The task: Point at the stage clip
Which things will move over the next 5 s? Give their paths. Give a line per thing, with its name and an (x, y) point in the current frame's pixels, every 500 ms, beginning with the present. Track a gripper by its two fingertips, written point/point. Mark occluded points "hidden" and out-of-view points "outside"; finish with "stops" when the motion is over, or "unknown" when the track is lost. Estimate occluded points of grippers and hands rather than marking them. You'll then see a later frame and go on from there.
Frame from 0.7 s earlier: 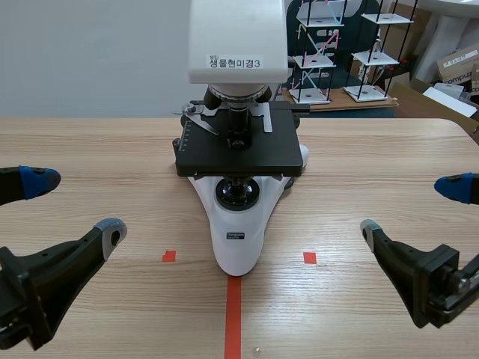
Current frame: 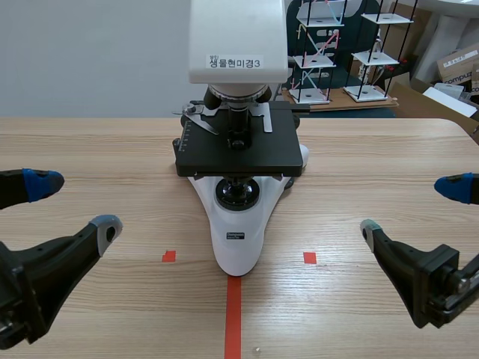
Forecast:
left gripper: (63, 180)/(116, 220) (95, 154)/(130, 181) (127, 128)/(144, 142) (154, 106)/(157, 110) (162, 101)/(165, 105) stops

